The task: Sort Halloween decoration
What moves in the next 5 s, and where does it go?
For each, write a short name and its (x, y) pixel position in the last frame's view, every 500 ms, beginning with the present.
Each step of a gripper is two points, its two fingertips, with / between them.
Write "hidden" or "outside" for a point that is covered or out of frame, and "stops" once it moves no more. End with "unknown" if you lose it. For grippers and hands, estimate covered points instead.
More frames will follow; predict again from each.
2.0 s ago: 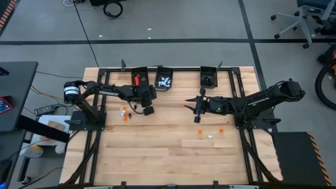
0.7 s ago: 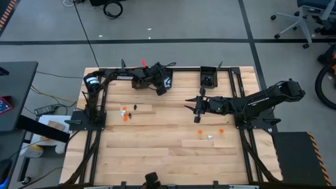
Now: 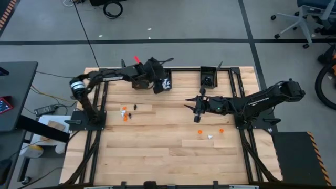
small black figurine: (135, 107) hidden hidden hidden hidden hidden hidden hidden hidden (206, 79) (209, 80)
robot's left gripper: (163, 76)/(164, 81) (144, 97)/(145, 101) (134, 103)/(137, 106) (134, 104)/(137, 108) (134, 107)/(135, 109) (137, 108)/(137, 108) (151, 102)/(151, 102) (172, 94)/(172, 94) (193, 84)/(193, 84) (201, 79)/(201, 79) (207, 78)/(207, 78)
robot's right gripper: (184, 105)/(185, 100) (184, 105)/(185, 100) (184, 105)/(185, 100) (184, 105)/(185, 100) (184, 105)/(185, 100) (184, 105)/(185, 100) (184, 104)/(185, 99) (190, 96)/(192, 91) (191, 96)/(194, 92) stops

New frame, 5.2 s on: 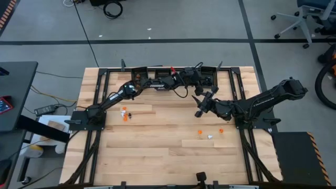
robot's left gripper: (206, 80)/(206, 80) (206, 80)/(207, 81) (207, 76)/(208, 80) (200, 78)/(201, 81) (184, 88)/(184, 92) (170, 102)/(169, 106) (159, 104)/(159, 108) (151, 102)/(152, 106) (150, 99)/(150, 103) (149, 100)/(150, 104) (147, 101)/(147, 105)
robot's right gripper: (192, 95)/(195, 91) (192, 95)/(195, 91) (196, 94)/(199, 90) (201, 102)/(205, 97) (195, 121)/(195, 116) (196, 128)/(196, 124) (197, 133)/(197, 127) (200, 136)/(201, 129) (200, 136)/(200, 130) (199, 134)/(200, 131) (190, 127)/(191, 123)

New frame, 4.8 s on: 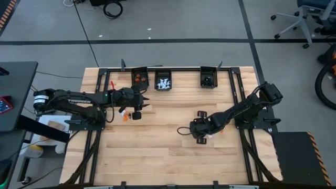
orange pumpkin figurine: hidden (178, 117) (173, 107) (157, 95) (146, 89) (140, 84) (137, 81) hidden (138, 80) stops
robot's left gripper: (149, 100)/(149, 104) (145, 103)/(145, 107) (141, 101)/(142, 105) (133, 94)/(134, 98) (126, 85)/(128, 88) (126, 86)/(128, 89) (126, 87)/(128, 90) (127, 89)/(129, 92) (128, 92)/(130, 95) (135, 102)/(136, 105) (134, 109)/(135, 112)
robot's right gripper: (195, 129)/(195, 126) (184, 123)/(184, 120) (172, 110)/(172, 107) (158, 97)/(158, 94) (139, 87)/(140, 84) (139, 82)/(140, 80) (138, 83)/(141, 79) (136, 92)/(137, 87) (145, 114)/(145, 108) (161, 114)/(162, 108) (166, 115)/(168, 109)

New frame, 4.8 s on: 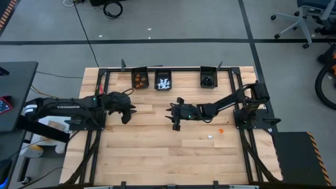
robot's left gripper: (136, 108)/(137, 111) (133, 111)/(134, 114) (125, 108)/(127, 111) (123, 104)/(127, 109) (123, 106)/(127, 110) (124, 107)/(126, 110) (124, 108)/(125, 109) (125, 108)/(125, 109) (126, 107)/(126, 108) (131, 101)/(131, 101) (137, 84)/(138, 85)

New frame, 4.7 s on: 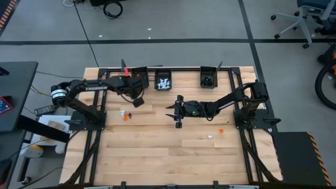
robot's left gripper: (136, 92)/(136, 93) (137, 82)/(138, 82) (138, 82)/(139, 84) (137, 80)/(139, 83) (128, 104)/(129, 107) (126, 116)/(125, 120) (125, 119)/(124, 124) (124, 117)/(123, 122) (129, 118)/(128, 123) (130, 118)/(128, 123) (131, 120)/(129, 125)

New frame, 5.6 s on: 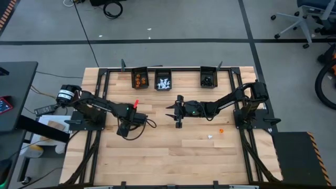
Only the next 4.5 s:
robot's left gripper: (129, 119)/(127, 124) (131, 119)/(129, 124) (131, 120)/(129, 124) (129, 122)/(129, 122) (122, 117)/(122, 119) (115, 117)/(114, 123) (112, 115)/(110, 121) (110, 115)/(108, 122) (111, 115)/(109, 122) (110, 112)/(107, 118)

